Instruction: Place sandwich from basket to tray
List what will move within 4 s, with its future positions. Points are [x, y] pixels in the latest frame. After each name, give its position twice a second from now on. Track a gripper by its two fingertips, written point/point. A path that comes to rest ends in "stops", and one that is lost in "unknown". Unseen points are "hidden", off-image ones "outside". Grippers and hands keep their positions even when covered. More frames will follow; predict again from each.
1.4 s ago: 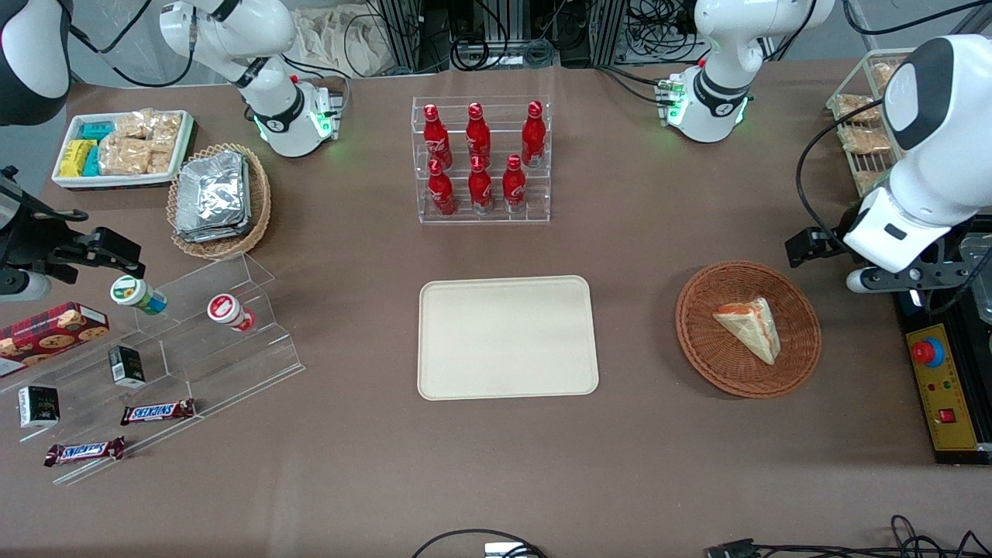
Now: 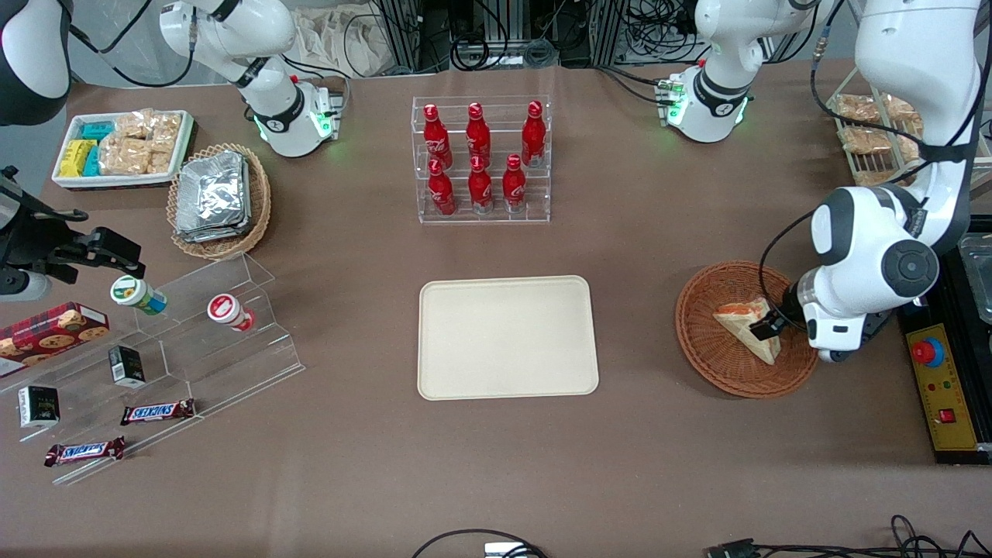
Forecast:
wrapped triangular sandwich: [752, 327] [756, 331] [760, 335] [749, 342] [644, 337] hidden hidden hidden [564, 341]
right gripper: [773, 318]/[770, 338] [776, 321]/[772, 341] [778, 325]/[774, 343] [764, 329]/[763, 349] [652, 327]/[655, 347] [587, 324]/[589, 343] [569, 329]/[578, 344] [566, 332]/[577, 346] [650, 317]/[655, 338]

